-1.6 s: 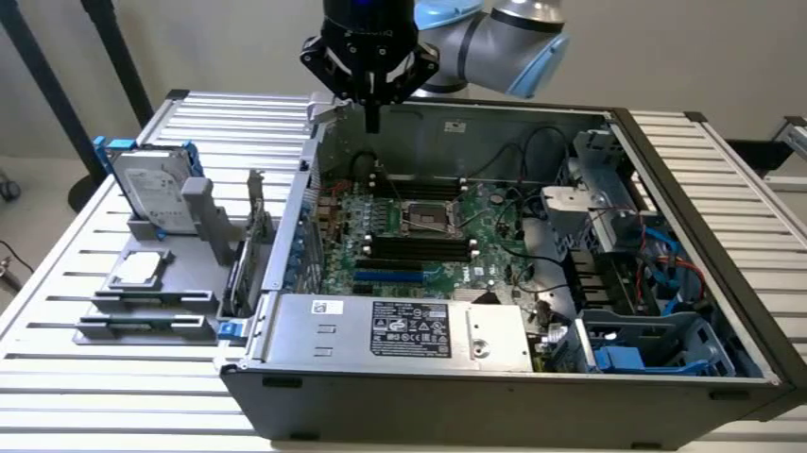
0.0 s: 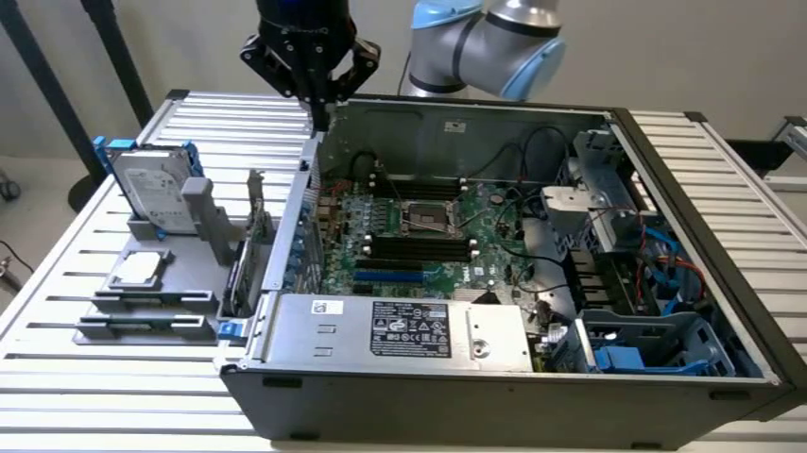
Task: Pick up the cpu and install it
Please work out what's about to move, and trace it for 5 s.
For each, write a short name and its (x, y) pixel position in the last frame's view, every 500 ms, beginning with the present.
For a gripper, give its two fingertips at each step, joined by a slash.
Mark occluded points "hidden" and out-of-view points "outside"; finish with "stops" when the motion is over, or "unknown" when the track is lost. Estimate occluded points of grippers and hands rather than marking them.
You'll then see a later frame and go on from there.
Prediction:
gripper: (325, 127)/(324, 127) (304, 128)/(303, 128) (282, 129)/(282, 129) (260, 131)/(260, 131) (238, 132)/(238, 132) (217, 134)/(216, 133) (194, 135)/(194, 135) (172, 136)/(172, 136) (150, 138)/(150, 138) (128, 139)/(127, 139) (105, 140)/(105, 140)

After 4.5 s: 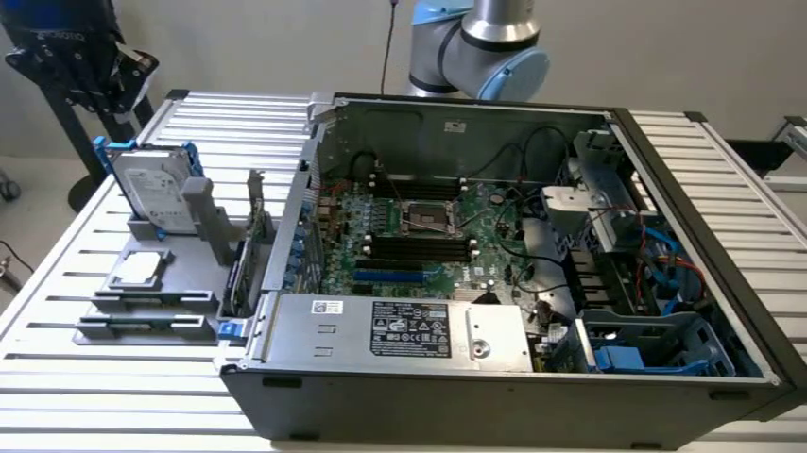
gripper: (128, 139)/(127, 139) (105, 140)/(105, 140) (94, 140)/(93, 140) (94, 140)/(93, 140) (94, 140)/(93, 140) (95, 140)/(93, 140) (103, 141)/(84, 139) (113, 140)/(73, 136) (119, 145)/(68, 140) (121, 151)/(69, 148) (123, 158)/(71, 155)

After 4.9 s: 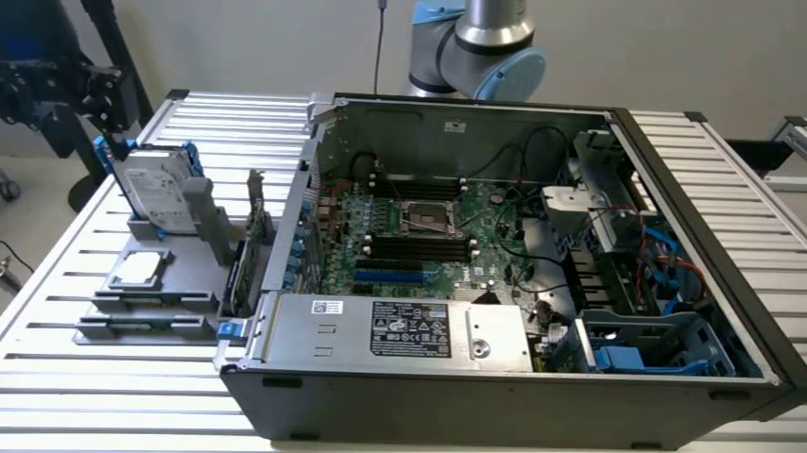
gripper: (123, 156)/(71, 154) (119, 163)/(68, 161) (116, 169)/(65, 167) (119, 176)/(68, 174) (123, 183)/(73, 181) (128, 189)/(79, 187) (132, 196)/(83, 194) (134, 203)/(87, 202) (138, 211)/(90, 209) (141, 218)/(94, 216) (144, 225)/(97, 224)

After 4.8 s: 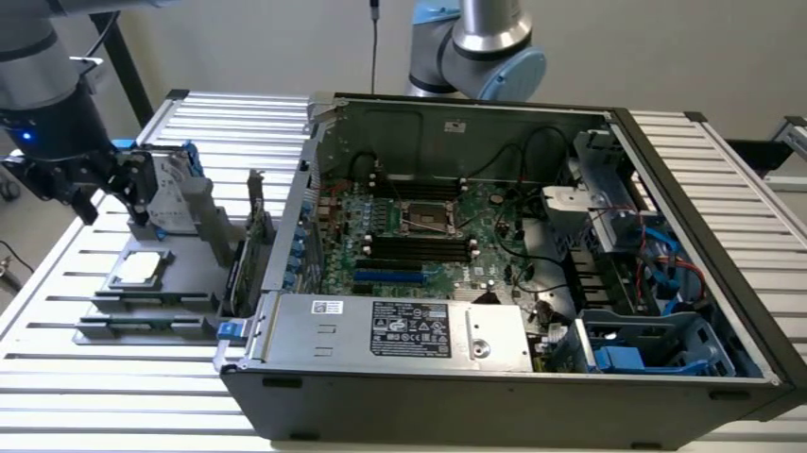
gripper: (143, 222)/(96, 221) (145, 229)/(99, 228) (148, 236)/(102, 235) (151, 243)/(105, 242) (153, 248)/(108, 247) (156, 253)/(111, 252) (159, 258)/(115, 257) (161, 261)/(117, 261) stops

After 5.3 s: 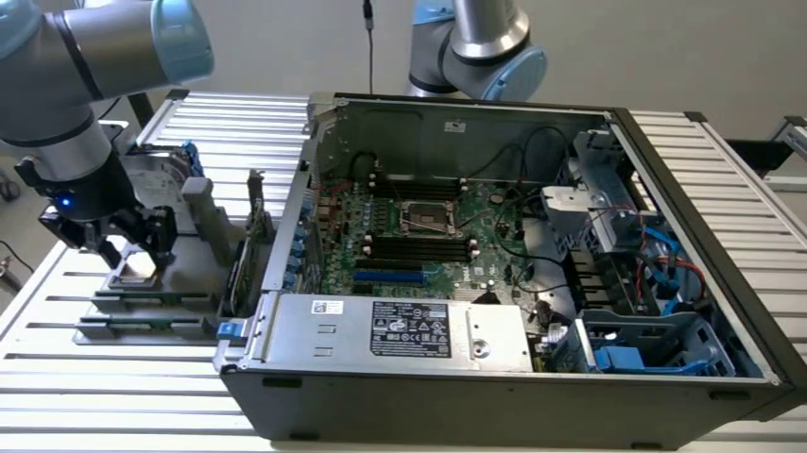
square silver CPU chip: (139, 267) (139, 267) (139, 267) (139, 267) (139, 267) (139, 267) (138, 266) (134, 259) (130, 253) (126, 247) (118, 232)
gripper: (162, 265)/(119, 264) (163, 266)/(120, 266) (163, 267)/(121, 267) (164, 268)/(121, 267) (163, 269)/(122, 268) (160, 269)/(126, 269) (160, 269)/(126, 269) (159, 267)/(124, 267) (155, 261)/(120, 260) (149, 251)/(112, 250) (143, 239)/(105, 239)

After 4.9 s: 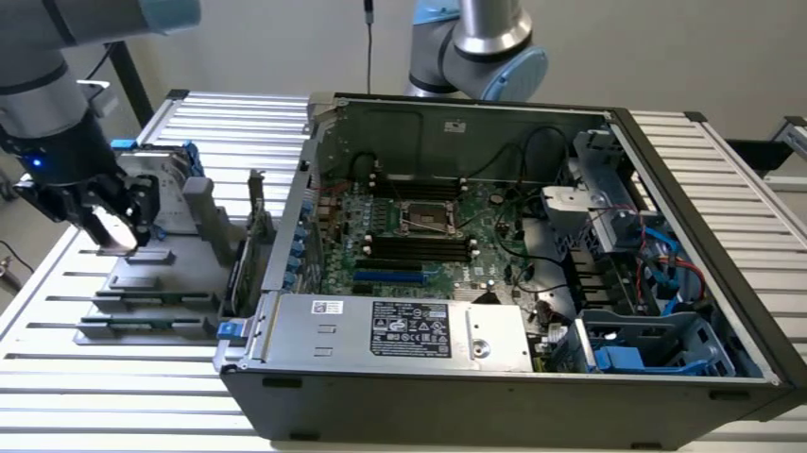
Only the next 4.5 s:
square silver CPU chip: (120, 235) (116, 222) (116, 210) (120, 196) (128, 181) (138, 168) (151, 157) (169, 152) (191, 151) (215, 150)
gripper: (144, 242)/(106, 241) (141, 230)/(102, 229) (142, 217)/(102, 216) (146, 203)/(104, 202) (153, 188)/(109, 187) (163, 173)/(118, 171) (177, 159)/(131, 157) (197, 154)/(150, 153) (219, 154)/(173, 153) (241, 155)/(195, 153)

